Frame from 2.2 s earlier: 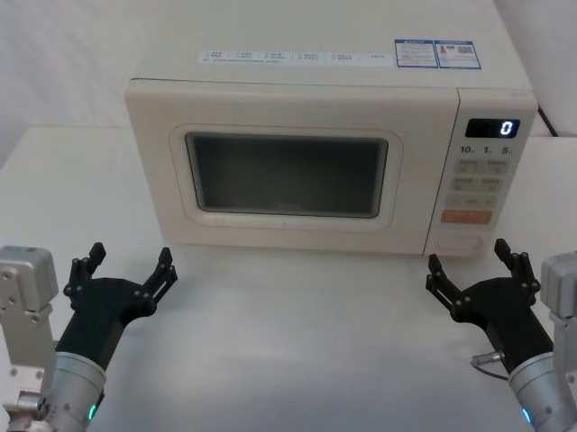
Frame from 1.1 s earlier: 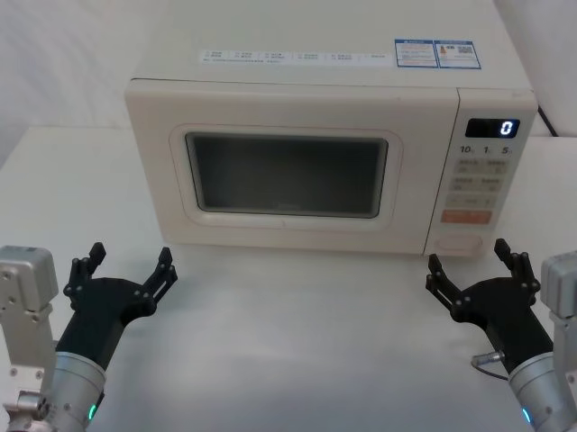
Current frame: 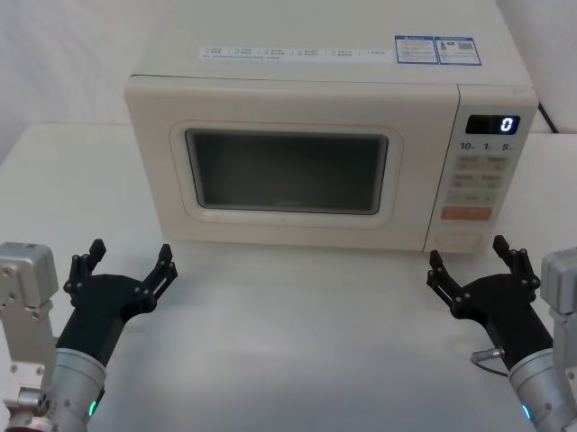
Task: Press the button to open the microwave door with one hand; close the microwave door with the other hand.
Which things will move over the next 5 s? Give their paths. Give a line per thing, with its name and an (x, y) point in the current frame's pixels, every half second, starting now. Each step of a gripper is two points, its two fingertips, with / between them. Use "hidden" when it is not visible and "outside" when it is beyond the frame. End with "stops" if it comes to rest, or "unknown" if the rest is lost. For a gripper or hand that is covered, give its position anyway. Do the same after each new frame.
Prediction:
right gripper: (435, 253)/(499, 239) (446, 253)/(489, 243) (457, 252)/(480, 248) (467, 252)/(473, 252) (466, 254)/(473, 253) (464, 251)/(470, 251) (463, 242)/(470, 241) (466, 239)/(472, 239) (463, 237)/(469, 237) (458, 236)/(465, 236) (456, 235)/(463, 235)

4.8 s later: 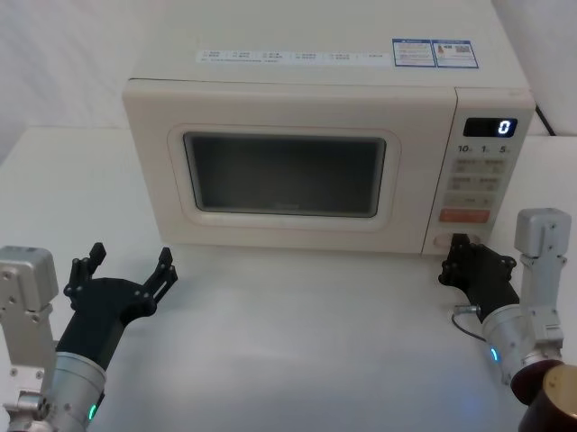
cream microwave door with window: (290, 166) (289, 167) (284, 180) (243, 238) (190, 261) stops
right gripper: (456, 236)/(463, 236) (455, 235)/(463, 235) (454, 234)/(461, 234) (456, 233)/(464, 233) (466, 241)/(472, 241) (472, 255)/(481, 253) (471, 262)/(497, 254) (459, 265)/(508, 250) (456, 267)/(513, 250) stops

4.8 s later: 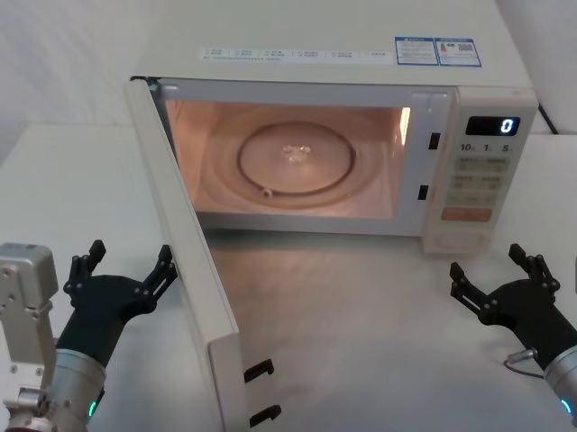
left gripper: (99, 243)/(166, 247) (99, 242)/(166, 247) (99, 244)/(166, 248) (99, 246)/(166, 250) (101, 245)/(164, 249) (114, 245)/(151, 247) (126, 249)/(134, 250) (127, 249)/(134, 250) (125, 249)/(131, 249) (108, 243)/(115, 245) (90, 232)/(98, 234)

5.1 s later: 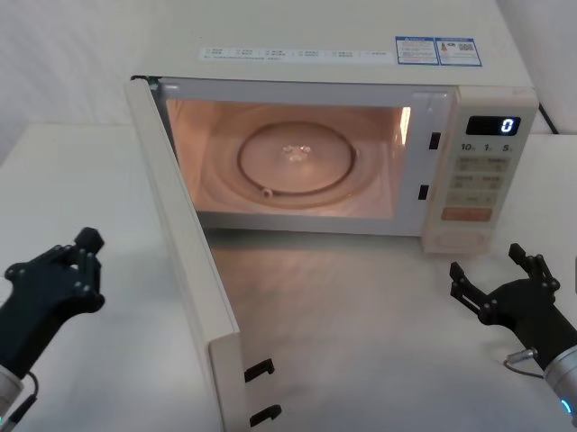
cream microwave door with window: (191, 262) (191, 262) (223, 244) (255, 226) (278, 209) (287, 195) (290, 185) (292, 177) (294, 169) stops
left gripper: (87, 229)/(96, 232) (143, 216)/(151, 220) (187, 203)/(195, 206) (231, 189)/(240, 193) (263, 171)/(271, 175) (274, 147)/(283, 151) (281, 136)/(289, 139) (287, 128)/(295, 131) (293, 120)/(301, 123) stops

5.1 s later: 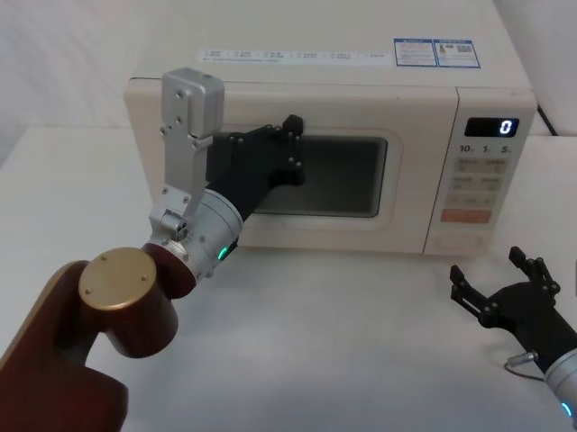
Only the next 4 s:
left gripper: (292, 117)/(299, 121) (248, 143)/(255, 146) (204, 169)/(211, 171) (170, 194)/(183, 197) (150, 219)/(179, 224) (126, 241)/(180, 247) (124, 239)/(184, 246) stops

